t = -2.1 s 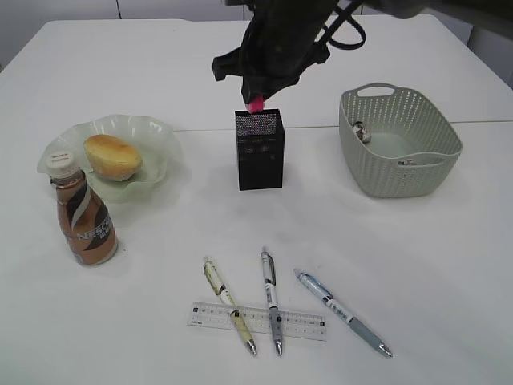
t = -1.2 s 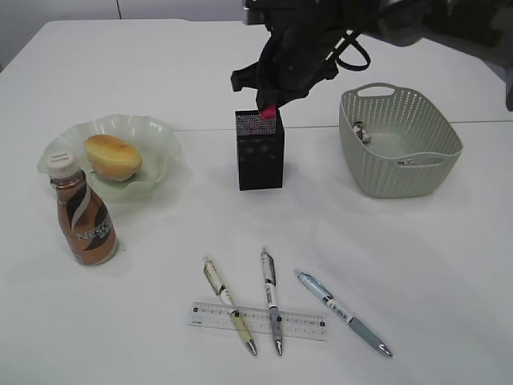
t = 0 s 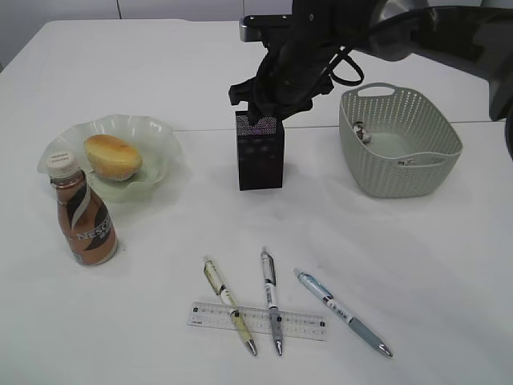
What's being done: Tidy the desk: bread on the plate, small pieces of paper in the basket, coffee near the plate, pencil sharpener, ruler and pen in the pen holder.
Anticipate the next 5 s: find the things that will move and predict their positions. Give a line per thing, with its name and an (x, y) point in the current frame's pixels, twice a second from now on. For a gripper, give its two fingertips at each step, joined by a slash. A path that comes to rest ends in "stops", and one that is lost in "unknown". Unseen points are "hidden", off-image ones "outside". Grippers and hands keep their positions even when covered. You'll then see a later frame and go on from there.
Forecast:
robot's right gripper: (252, 121)/(278, 117) (274, 100)/(302, 95) outside (343, 38)/(377, 26) (308, 210)/(319, 175) (273, 305)/(280, 257) (273, 341)/(274, 294) (258, 332)/(257, 285) (257, 345)/(249, 298) (258, 342)/(250, 296) (266, 348)/(256, 303)

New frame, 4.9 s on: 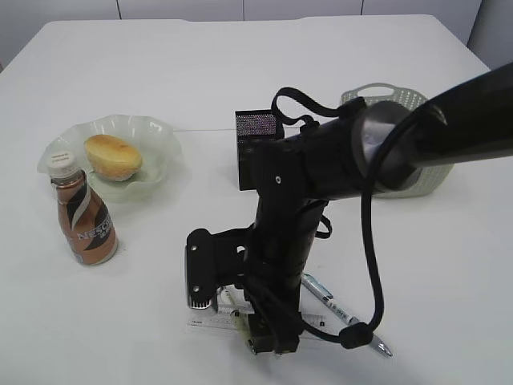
clear plastic ruler: (257, 321) (257, 321) (258, 321) (259, 321) (258, 321) (259, 322) (262, 323) (248, 296) (235, 239) (237, 168) (239, 96)
robot's right gripper: (265, 348)/(255, 303) (266, 346)/(255, 302) (268, 348)/(257, 304) (269, 348)/(257, 304) (269, 348)/(257, 304) (264, 342)/(257, 314) (265, 339)/(259, 316) (251, 318)/(251, 295) (224, 256)/(232, 237) (239, 222)/(255, 210) (232, 103)/(252, 94)

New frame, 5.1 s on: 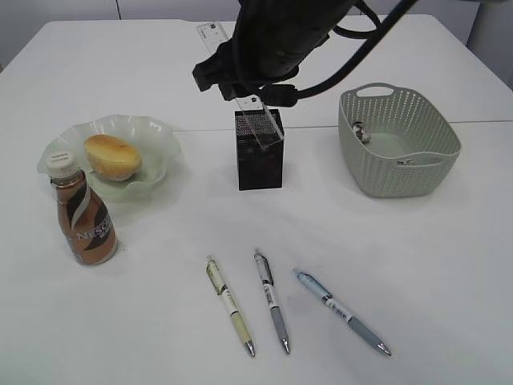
clear plastic ruler: (240, 85) (241, 70) (242, 55) (243, 46) (250, 65) (256, 74) (256, 78) (255, 78) (254, 81) (255, 91) (255, 105)
robot's right gripper: (230, 94)/(250, 86) (222, 75)/(242, 66) (232, 42)/(251, 33) (230, 50)/(248, 42) (246, 72)/(263, 65) (247, 77)/(264, 70) (247, 86)/(264, 79) (244, 79)/(261, 73) (243, 87)/(260, 81) (244, 99)/(261, 94) (244, 106)/(263, 102)

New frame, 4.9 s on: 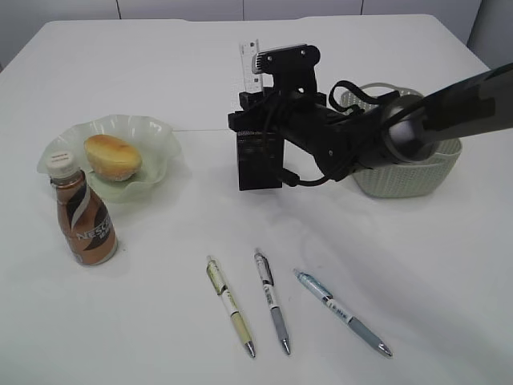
clear plastic ruler: (256, 99) (249, 134) stops
robot's right gripper: (244, 103)/(263, 99) (243, 117)/(267, 113) (251, 85)/(278, 79) (311, 143)/(341, 134) (324, 210)/(356, 201) (302, 283)/(328, 264) (308, 302)/(331, 281) (317, 307)/(341, 288) (315, 307)/(341, 290) (314, 310)/(340, 293) (317, 308)/(337, 294)

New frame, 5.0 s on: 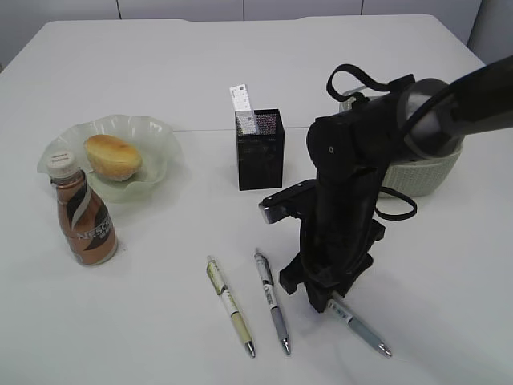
light blue pen: (342, 312) (342, 312) (328, 302) (312, 265) (288, 180) (266, 109) (260, 85) (255, 62) (258, 90) (259, 104) (249, 135)
robot's right gripper: (317, 308)/(337, 294) (326, 307)/(332, 302) (313, 305)/(320, 301) (294, 252)/(301, 249) (276, 166)/(283, 163) (251, 61)/(259, 59) (252, 38)/(260, 35) (251, 56)/(258, 54) (250, 81)/(257, 79) (253, 91)/(261, 89) (240, 97)/(260, 91)

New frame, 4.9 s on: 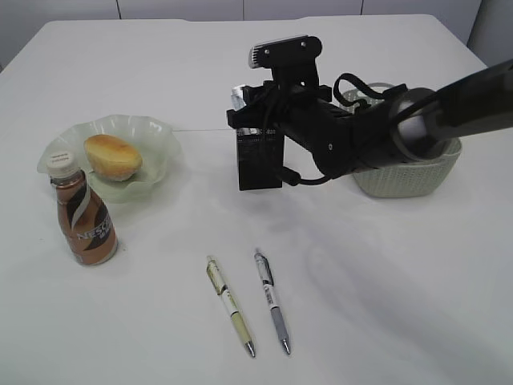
robot's right gripper: (244, 98)/(263, 92) (237, 70)/(259, 65) (258, 112)/(280, 104) (298, 208)/(321, 199) (308, 269)/(337, 266) (313, 272)/(343, 272) (285, 258)/(312, 257) (267, 287)/(293, 280) (255, 295)/(281, 288) (260, 303)/(285, 296) (261, 305)/(286, 298)

